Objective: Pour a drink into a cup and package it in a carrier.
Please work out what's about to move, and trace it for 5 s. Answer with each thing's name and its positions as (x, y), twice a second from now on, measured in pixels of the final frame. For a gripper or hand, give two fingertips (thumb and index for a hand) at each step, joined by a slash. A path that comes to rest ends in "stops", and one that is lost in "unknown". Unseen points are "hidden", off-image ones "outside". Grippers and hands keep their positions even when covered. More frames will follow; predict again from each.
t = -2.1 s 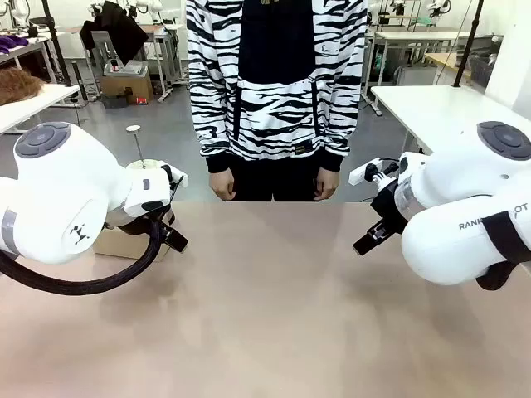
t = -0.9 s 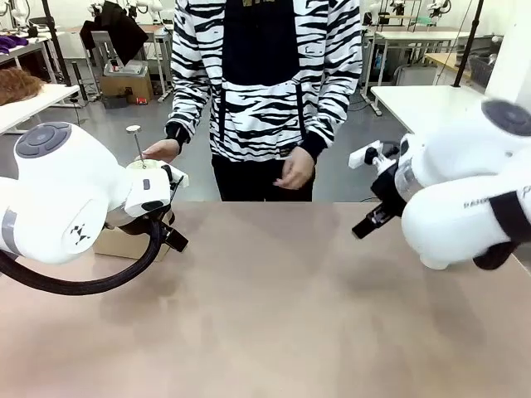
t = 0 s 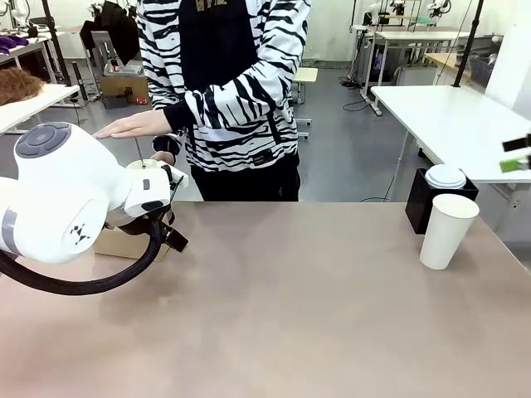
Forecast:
glass French press: (149, 192) (149, 192) (149, 192) (149, 192) (149, 192) (149, 192) (150, 192) (163, 183) (183, 151) (190, 103) (188, 89)
hand on the left: (152, 158)/(155, 168) (152, 158)/(155, 168) (152, 158)/(155, 168) (152, 158)/(155, 168) (152, 158)/(155, 168) outside outside outside (171, 116)/(171, 129) (173, 70)/(172, 85) (171, 58)/(171, 75)
hand on the right: (114, 135)/(94, 136) (116, 141)/(100, 142) (119, 146)/(104, 145) (123, 151)/(108, 149) (128, 158)/(113, 155) (135, 165)/(118, 164) (137, 166)/(120, 165) (156, 156)/(141, 157) (182, 119)/(168, 119) (191, 64)/(178, 58) (189, 47)/(176, 40)
robot's right gripper: (498, 145)/(494, 161) (502, 154)/(500, 170) (524, 170)/(524, 186) (507, 210)/(511, 231) (473, 229)/(476, 251) (467, 229)/(472, 251) (459, 227)/(461, 246) (449, 223)/(448, 240) (436, 221)/(433, 237) (431, 221)/(428, 235) (430, 221)/(427, 233)

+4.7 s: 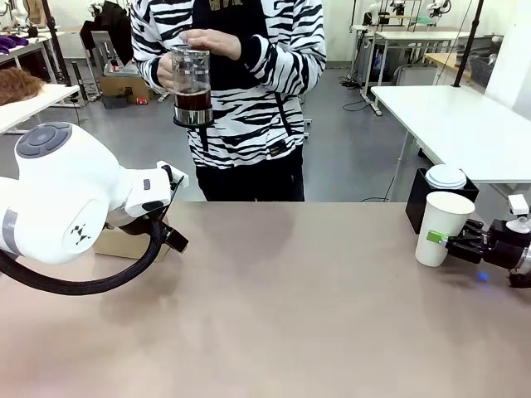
glass French press: (192, 86) (186, 91) (195, 93) (217, 93) (242, 100) (276, 121) (292, 138) (294, 143) stops
white paper cup: (442, 229) (442, 221) (381, 191) (336, 184) (327, 185) stops
hand on the left: (174, 55)/(174, 71) (168, 61)/(168, 77) (179, 63)/(179, 79) (202, 61)/(202, 79) (229, 68)/(229, 87) (265, 88)/(263, 105) (291, 103)/(286, 119) (301, 101)/(296, 121) (306, 101)/(299, 119) (311, 101)/(302, 117) (306, 105)/(298, 120)
hand on the right: (192, 45)/(180, 36) (187, 48)/(173, 42) (199, 51)/(185, 44) (226, 54)/(211, 45) (254, 63)/(240, 55) (282, 83)/(271, 79) (302, 101)/(311, 106) (308, 107)/(327, 117) (310, 108)/(329, 119) (313, 108)/(331, 120) (307, 107)/(325, 117)
robot's right gripper: (430, 221)/(427, 234) (428, 212)/(426, 226) (372, 181)/(364, 191) (324, 178)/(314, 186) stops

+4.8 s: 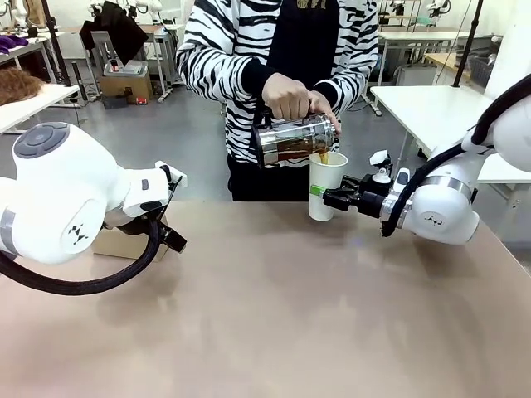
glass French press: (295, 141) (292, 144) (290, 148) (213, 163) (151, 182) (140, 190) stops
hand on the left: (314, 101)/(304, 116) (295, 110)/(290, 126) (275, 119)/(275, 135) (202, 128)/(202, 142) (154, 142)/(156, 155) (155, 158)/(155, 170) (189, 186)/(187, 197) (228, 192)/(227, 200) (276, 190)/(278, 198) (296, 200)/(300, 211) (312, 209)/(316, 221)
hand on the right: (314, 109)/(331, 120) (297, 104)/(315, 113) (280, 99)/(299, 106) (213, 123)/(204, 126) (159, 144)/(143, 145) (149, 154)/(129, 154) (184, 146)/(164, 141) (320, 136)/(322, 145) (415, 154)/(422, 168) (359, 147)/(366, 164) (314, 144)/(321, 163)

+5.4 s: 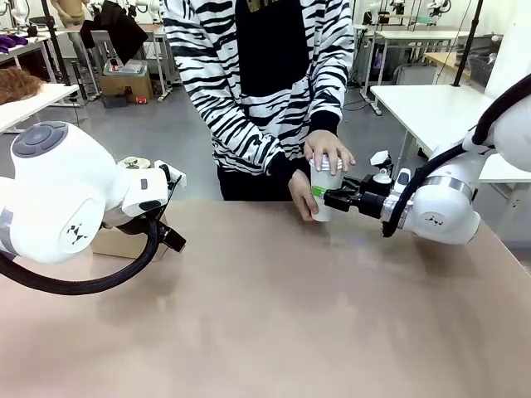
glass French press: (140, 190) (140, 190) (140, 190) (140, 190) (140, 190) (141, 189) (169, 184) (293, 163) (407, 126) (423, 93) (431, 80)
white paper cup: (326, 187) (325, 187) (326, 186) (326, 187) (326, 187) (326, 186) (332, 172) (363, 118) (400, 73) (401, 76) (401, 77)
white plastic lid: (328, 159) (327, 160) (329, 158) (328, 158) (328, 158) (328, 158) (335, 141) (370, 75) (412, 16) (412, 20) (412, 21)
hand on the left: (316, 211)/(314, 221) (318, 213)/(314, 222) (318, 211)/(314, 221) (319, 213)/(315, 222) (269, 180)/(274, 190) (134, 153)/(134, 161) (170, 154)/(171, 164) (278, 141)/(274, 152) (385, 127)/(383, 138) outside outside
hand on the right: (308, 158)/(319, 170) (306, 162)/(319, 174) (306, 162)/(319, 170) (305, 160)/(311, 173) (334, 139)/(348, 153) outside outside outside outside outside outside
robot's right gripper: (322, 181)/(311, 189) (321, 182)/(311, 190) (322, 180)/(312, 188) (322, 180)/(311, 188) (322, 180)/(311, 188) (322, 180)/(311, 188) (325, 170)/(314, 178) (358, 106)/(349, 112) (389, 64)/(384, 65) (387, 74)/(382, 75) (387, 74)/(381, 75)

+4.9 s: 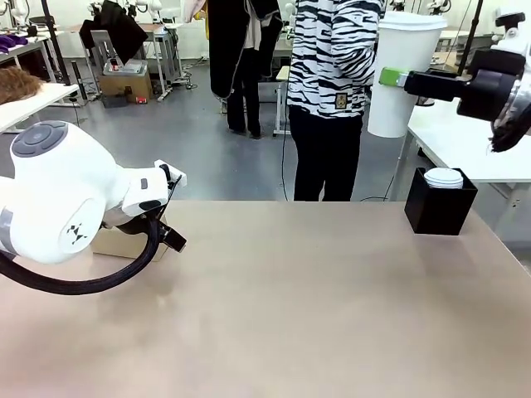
glass French press: (427, 80) (447, 82) (467, 91) (470, 95) stops
brown cardboard cup carrier: (126, 226) (126, 226) (126, 226) (126, 226) (126, 226) (126, 226) (123, 226) (121, 223) (158, 215) (228, 241) (251, 251)
white lidded paper cup: hidden (99, 212) (99, 212) (99, 212) (99, 212) (99, 212) (96, 212) (93, 208) (127, 199) (198, 224) (224, 236)
hand on the left: outside outside outside outside outside (344, 116)/(340, 123) (307, 121)/(304, 128) (274, 125)/(271, 132) (267, 117)/(264, 124) (251, 126)/(250, 133) (244, 138)/(243, 146)
hand on the right: outside outside outside outside (431, 100)/(440, 104) outside outside (348, 114)/(346, 121) (344, 129)/(342, 136) (324, 132)/(322, 139) (322, 143)/(319, 150)
robot's left gripper: (182, 248)/(154, 230) (172, 226)/(142, 207) (143, 177)/(105, 164) (118, 169)/(80, 160) (115, 177)/(101, 174) (109, 176)/(108, 176) (110, 176)/(109, 176) (109, 176)/(109, 175) (137, 156)/(137, 155) (223, 181)/(222, 181) (274, 208)/(273, 208)

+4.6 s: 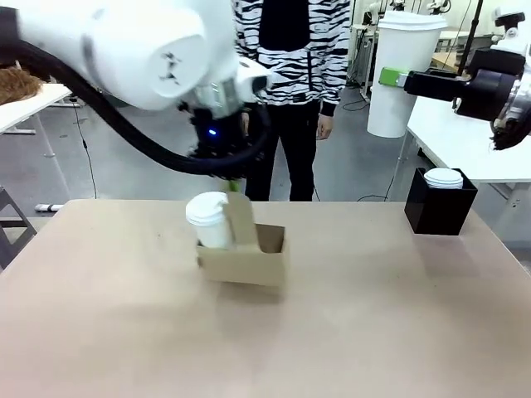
white paper cup: (401, 77) (401, 77) (401, 77) (396, 83) (371, 112) (345, 141) (323, 167) (313, 182) (303, 196) (299, 213) (299, 230)
white plastic lid: (412, 21) (412, 21) (412, 21) (407, 27) (379, 59) (352, 91) (327, 121) (318, 138) (308, 156) (303, 176) (301, 197)
brown cardboard cup carrier: (243, 248) (253, 252) (263, 257) (271, 260) stops
white lidded paper cup: (214, 231) (226, 237) (238, 243) (248, 247) stops
hand on the left: (247, 129)/(246, 136) (243, 140)/(242, 148) (239, 152)/(238, 160) (234, 164)/(233, 172) (225, 176)/(224, 184) (217, 188)/(214, 196) (212, 198)/(208, 206) (221, 198)/(217, 205) (230, 197)/(226, 205) (234, 197)/(231, 204) (235, 196)/(232, 204)
hand on the right: (319, 132)/(318, 139) (322, 145)/(320, 153) (325, 159)/(322, 167) (327, 170)/(324, 177) outside outside outside outside (332, 186)/(330, 193) (332, 188)/(331, 195) (333, 191)/(332, 199)
robot's left gripper: (239, 190)/(238, 190) (276, 209)/(275, 209) (277, 211)/(277, 211) (293, 212)/(264, 208) (296, 196)/(256, 189) (241, 172)/(203, 158) (165, 191)/(145, 164) (154, 190)/(136, 163) (118, 213)/(115, 180) (115, 220)/(114, 187) (115, 219)/(114, 186)
robot's right gripper: (387, 73)/(381, 74) (387, 73)/(381, 74) (387, 73)/(381, 74) (387, 73)/(381, 74) (381, 81)/(376, 82) (323, 138)/(327, 145) (309, 156)/(315, 167) (307, 168)/(313, 180) (291, 183)/(298, 197) (279, 207)/(286, 221) (285, 226)/(293, 241)

